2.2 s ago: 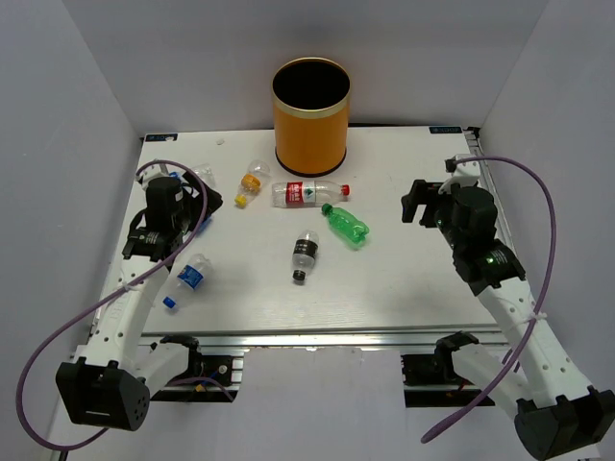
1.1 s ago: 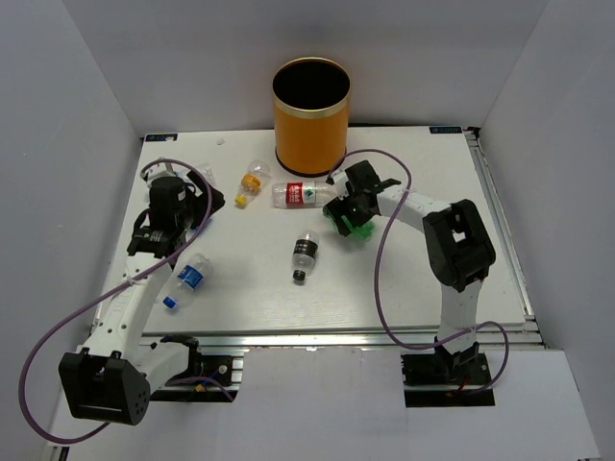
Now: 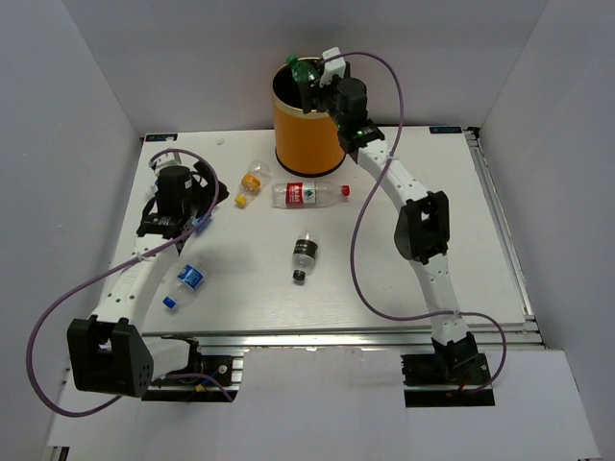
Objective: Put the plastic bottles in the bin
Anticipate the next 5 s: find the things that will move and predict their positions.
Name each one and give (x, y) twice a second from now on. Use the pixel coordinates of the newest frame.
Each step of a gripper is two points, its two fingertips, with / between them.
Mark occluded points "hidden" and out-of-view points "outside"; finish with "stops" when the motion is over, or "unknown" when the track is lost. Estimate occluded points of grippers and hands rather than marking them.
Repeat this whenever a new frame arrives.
small black-label bottle: (305, 255) (305, 255) (305, 255) (303, 240) (299, 194) (295, 85) hidden hidden hidden hidden hidden
clear red-label bottle: (309, 194) (309, 194) (309, 194) (309, 194) (309, 194) (309, 194) (309, 194) (309, 194) (310, 194) (303, 178) (296, 124)
robot's left gripper: (197, 203)/(223, 186) (198, 204)/(223, 187) (192, 217)/(216, 197) (191, 223)/(214, 202) (185, 227)/(208, 206) (183, 221)/(207, 201) (186, 218)/(211, 199) stops
robot's right gripper: (301, 88)/(328, 77) (313, 69)/(344, 49) (293, 244)/(322, 234) (295, 262)/(322, 257) (299, 227)/(310, 224) (314, 72)/(327, 69) (295, 85)/(325, 72) (312, 187)/(318, 158) (300, 204)/(306, 178) (300, 194)/(302, 183) (286, 86)/(299, 71)

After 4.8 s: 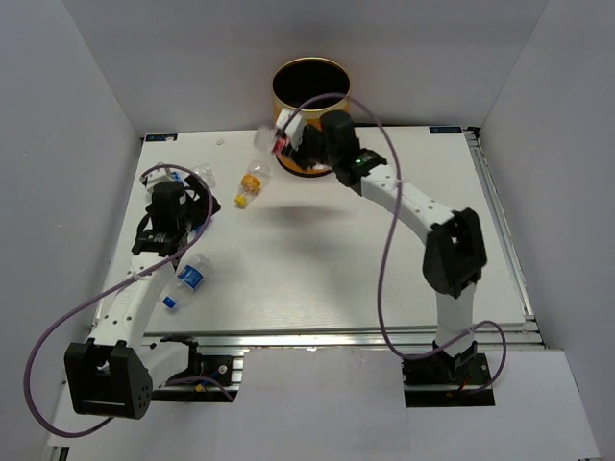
clear red-label bottle: (291, 151) (305, 75) (312, 102) stops
blue-label bottle with blue cap: (188, 280) (188, 280) (188, 280) (188, 280) (190, 282) (193, 287) (201, 287) (218, 268) (271, 135) (307, 77) hidden
robot's left gripper: (187, 216)/(213, 198) (190, 217)/(215, 200) (189, 228)/(213, 208) (175, 281)/(197, 255) (181, 269)/(211, 254) (181, 274)/(212, 263) (186, 283)/(209, 276) (195, 267)/(218, 258) (255, 75)/(276, 62) (288, 67)/(306, 55) (283, 61)/(310, 49)
robot's right gripper: (286, 153)/(293, 139) (291, 61)/(318, 47) (299, 48)/(329, 33) (323, 107)/(352, 84) (332, 149)/(358, 126) (333, 155)/(358, 131) (341, 153)/(364, 134) (350, 155)/(374, 138) (402, 146)/(435, 138) (403, 149)/(436, 142) (397, 154)/(429, 146)

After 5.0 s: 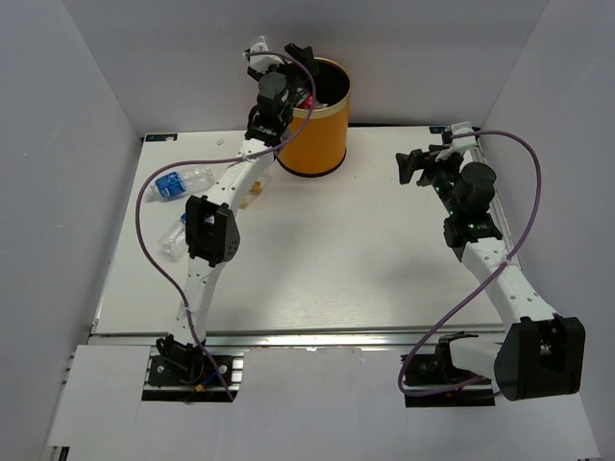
small orange-label bottle with yellow cap: (252, 183) (252, 183) (252, 183) (252, 182) (251, 117) (250, 69) hidden hidden hidden hidden hidden
blue-label bottle with white cap: (189, 229) (189, 229) (189, 229) (189, 229) (189, 229) (189, 229) (189, 229) (189, 229) (190, 229) (194, 225) (202, 211)
robot's left gripper: (282, 60)/(309, 47) (212, 68)/(244, 63) (237, 150)/(261, 154) (246, 180)/(264, 183) (246, 134)/(261, 135) (276, 33)/(292, 38) (296, 52)/(322, 55) (199, 68)/(236, 66) (175, 222)/(203, 208) (176, 223)/(205, 216) (193, 207)/(211, 205)

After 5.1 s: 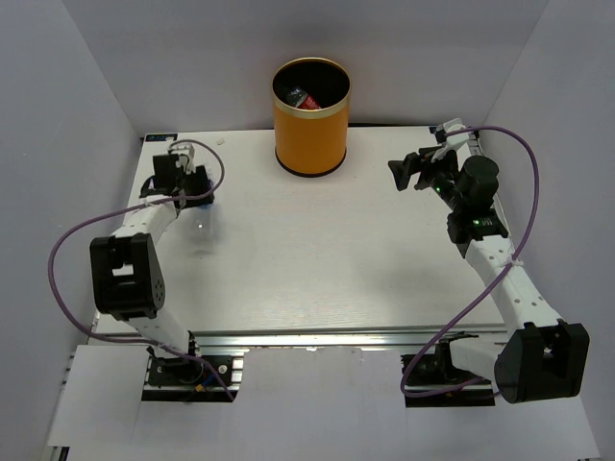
blue-label bottle with white cap: (203, 209) (235, 64) (279, 39) (301, 61) (306, 91) stops
blue-label bottle with white cap: (182, 182) (182, 182) (182, 182) (182, 182) (182, 182) (182, 182) (182, 183) (184, 186) (200, 171) (242, 74) (316, 58)
robot's left gripper: (195, 198)/(213, 195) (230, 61)/(249, 62) (271, 33)/(290, 29) (282, 48)/(310, 43) (257, 39)/(289, 32) (135, 142)/(153, 114) (152, 193)/(159, 165) (174, 199)/(176, 176) (195, 173)/(201, 155) (231, 69)/(243, 53) (304, 49)/(323, 45)

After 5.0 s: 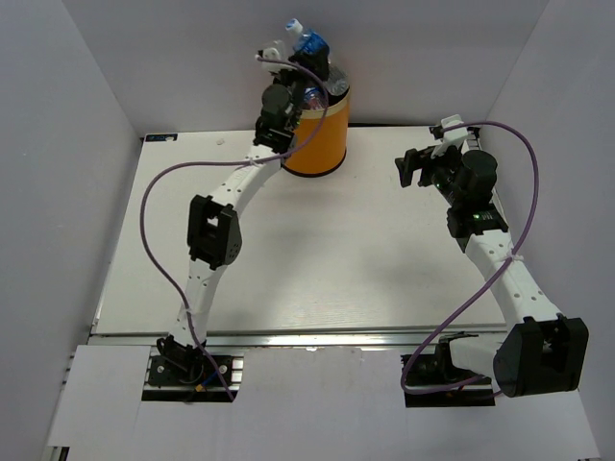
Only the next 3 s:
blue-label bottle with white cap: (320, 58) (318, 66) (325, 91) (328, 98) stops
robot's left gripper: (304, 49)/(323, 45) (303, 57)/(324, 56) (301, 69)/(330, 67) (289, 31)/(323, 30) (206, 157)/(236, 145) (186, 217)/(209, 198) (181, 211)/(203, 192)
robot's right gripper: (397, 158)/(428, 147) (396, 159)/(427, 148) (395, 161)/(425, 149) (392, 161)/(422, 150) (398, 173)/(428, 168) (399, 194)/(429, 194) (398, 193)/(427, 193)

